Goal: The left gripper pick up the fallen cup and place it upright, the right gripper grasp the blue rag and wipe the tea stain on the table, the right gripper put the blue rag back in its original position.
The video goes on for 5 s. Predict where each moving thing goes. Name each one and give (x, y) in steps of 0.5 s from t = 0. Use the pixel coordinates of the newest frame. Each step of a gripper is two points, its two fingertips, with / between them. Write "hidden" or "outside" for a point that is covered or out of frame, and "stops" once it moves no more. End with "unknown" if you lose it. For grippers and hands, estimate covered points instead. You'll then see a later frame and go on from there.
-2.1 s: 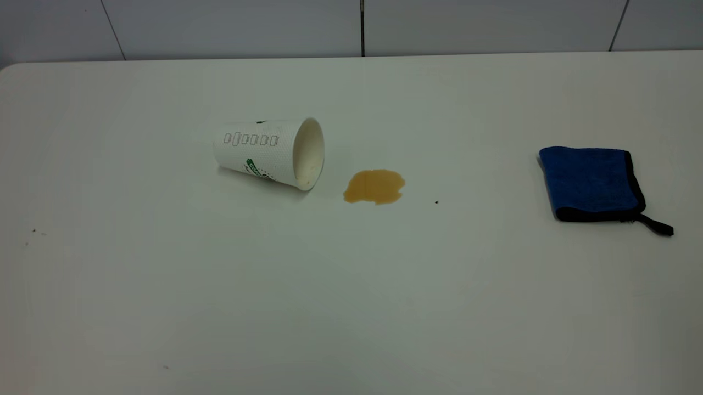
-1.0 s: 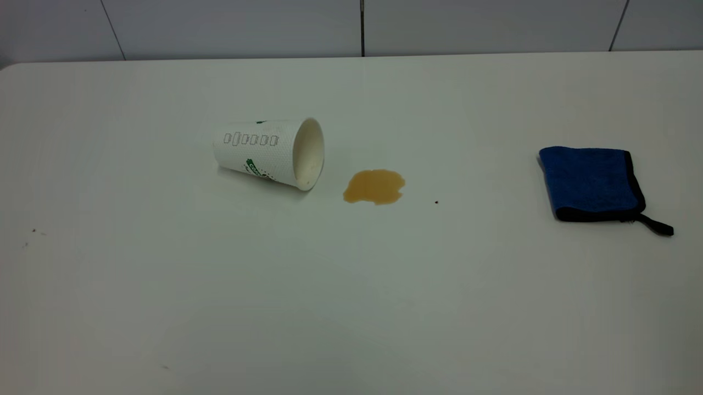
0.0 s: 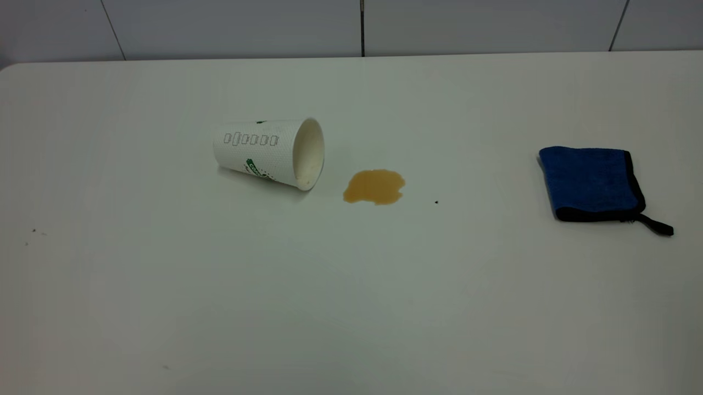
white paper cup: (270, 153) (270, 153) (270, 153) (270, 153) (270, 153) (270, 153) (265, 148) (245, 128) (224, 109) (221, 91) (218, 74)
robot's left gripper: outside outside outside outside (172, 7)/(233, 44) (239, 68)/(286, 109) (260, 109)/(302, 146) (257, 108)/(287, 142) (217, 68)/(217, 69) outside (170, 30)/(171, 30)

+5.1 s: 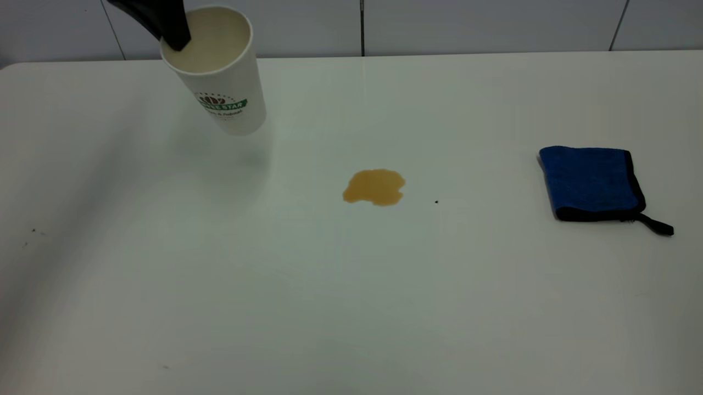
white paper cup: (218, 70) (219, 101) (220, 131) (221, 138) stops
robot's left gripper: (182, 47)/(183, 47) (201, 107)/(205, 107) (179, 103)/(218, 107) outside outside outside outside outside outside outside outside

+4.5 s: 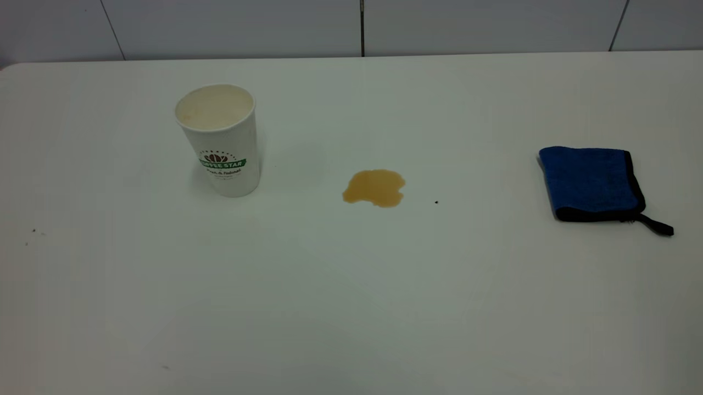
blue rag with black trim: (593, 184) (593, 184) (593, 184) (593, 184) (593, 184) (593, 184) (593, 184) (592, 185) (569, 183) (483, 162) (425, 145)
robot's right gripper: outside outside outside outside outside (586, 109)/(643, 109) (558, 161)/(606, 158) (566, 175)/(610, 170) (576, 172)/(580, 172) (483, 118)/(486, 117) (353, 130)/(356, 129)

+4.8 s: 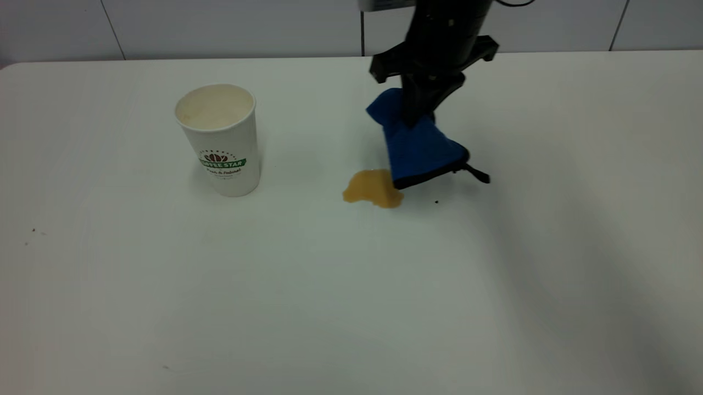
blue rag with black trim: (418, 140) (431, 150) (444, 159) (438, 175) (340, 218) (441, 172) (483, 165) (524, 158) (539, 156) stops
robot's right gripper: (409, 113)/(413, 112) (343, 165)/(347, 163) (385, 162)/(388, 160) (431, 160)/(434, 158) (314, 203)/(318, 201) (448, 155)/(455, 153) (455, 154)/(485, 146) (531, 143)/(564, 139) (578, 32)/(633, 28) outside outside

